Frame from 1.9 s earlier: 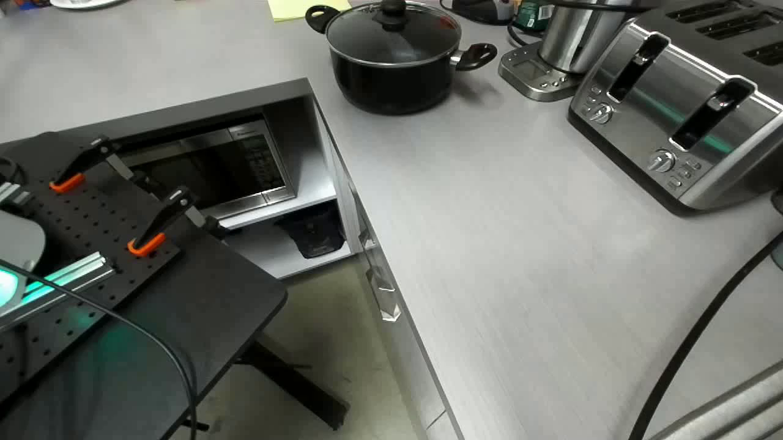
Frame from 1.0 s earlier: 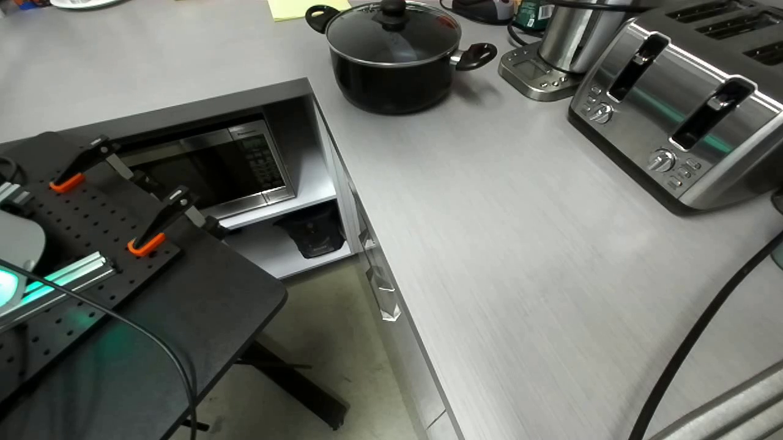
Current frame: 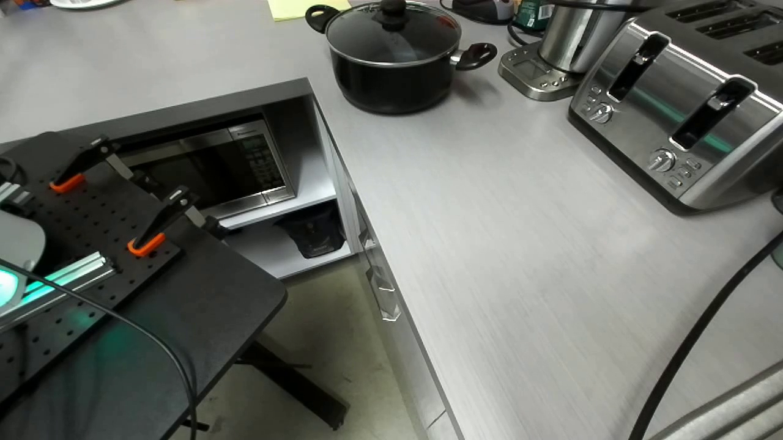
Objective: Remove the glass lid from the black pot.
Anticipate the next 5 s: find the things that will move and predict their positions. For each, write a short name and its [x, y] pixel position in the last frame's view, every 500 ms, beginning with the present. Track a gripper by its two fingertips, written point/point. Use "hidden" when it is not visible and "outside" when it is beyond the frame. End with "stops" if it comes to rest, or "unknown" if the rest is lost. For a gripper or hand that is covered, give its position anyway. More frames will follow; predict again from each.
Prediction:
glass lid with black knob: [393, 33] [393, 33] [393, 33] [393, 33] [393, 33] [393, 33] [393, 33] [393, 33] [393, 33] [392, 27] [392, 15]

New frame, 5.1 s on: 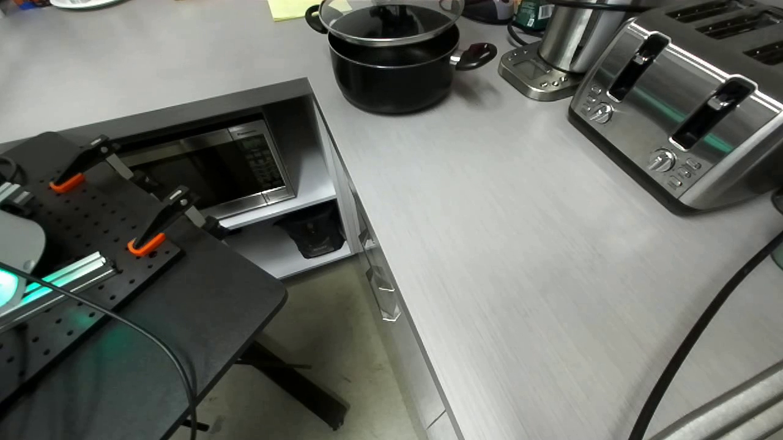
glass lid with black knob: [391, 13] [376, 12] [369, 21] [381, 60] [393, 109] [415, 142] [429, 155] [437, 161] [446, 164] [453, 162] [452, 156]
black robot gripper: outside outside [371, 5]/[366, 0] [386, 44]/[379, 32] [399, 94]/[392, 79] [418, 129]/[417, 112] [430, 143]/[432, 126] [437, 150]/[439, 133] [445, 153]/[448, 138] [452, 151]/[454, 135] [454, 147]/[453, 131]

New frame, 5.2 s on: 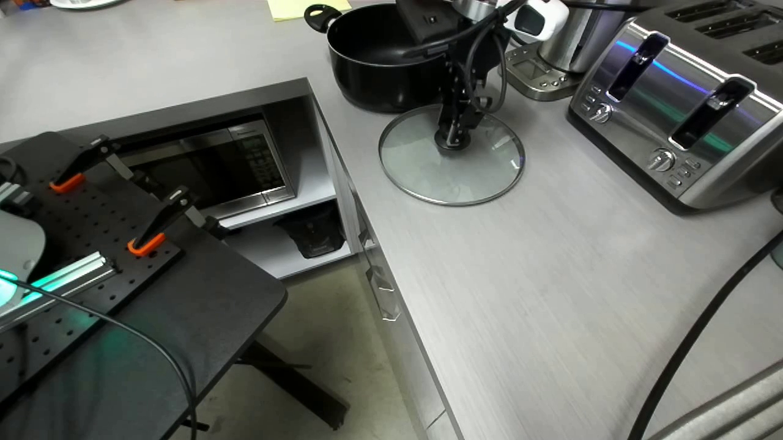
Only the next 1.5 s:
black robot gripper: [454, 145]/[451, 130] [451, 122]/[437, 101] [448, 99]/[422, 73] [447, 83]/[412, 54]

